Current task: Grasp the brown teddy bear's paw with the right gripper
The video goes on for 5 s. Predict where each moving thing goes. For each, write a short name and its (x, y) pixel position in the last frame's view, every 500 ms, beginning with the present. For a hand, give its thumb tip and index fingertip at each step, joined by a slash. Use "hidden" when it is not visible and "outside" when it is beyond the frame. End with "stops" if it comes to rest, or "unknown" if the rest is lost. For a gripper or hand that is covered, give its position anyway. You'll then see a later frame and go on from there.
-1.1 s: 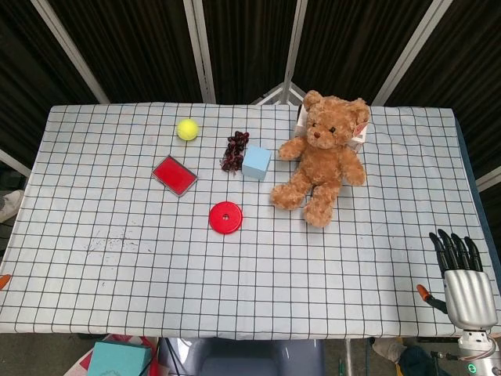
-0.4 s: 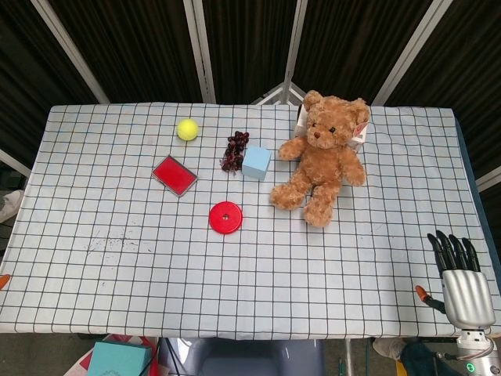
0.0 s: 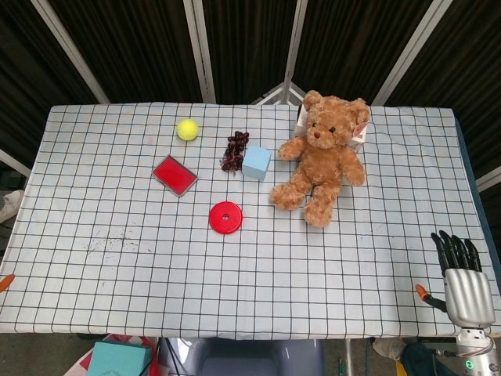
right robot hand: (417, 285)/(433, 233) (384, 262)/(406, 211) (367, 211)/(394, 170) (353, 187)/(373, 155) (347, 180)/(363, 154) (344, 181)/(358, 158) (345, 179)/(357, 163) (345, 179)/(357, 163) (348, 182)/(359, 165) stops
left robot hand: (13, 275)/(0, 226) (11, 273)/(0, 223) (5, 271)/(0, 222) (1, 269)/(0, 220) stops

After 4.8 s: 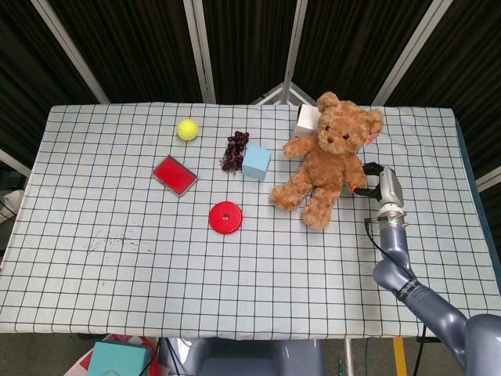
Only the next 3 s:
right robot hand: (350, 183)/(362, 166) (352, 181)/(362, 164) (349, 179)/(360, 162) (349, 185)/(367, 155) (369, 196)/(393, 154) (412, 249)/(442, 207) (409, 280)/(416, 234)
left robot hand: (0, 269)/(0, 219) (1, 269)/(0, 220) (1, 269)/(0, 220) (1, 269)/(0, 220) (2, 270)/(0, 221) (8, 274)/(0, 225) (12, 273)/(0, 224)

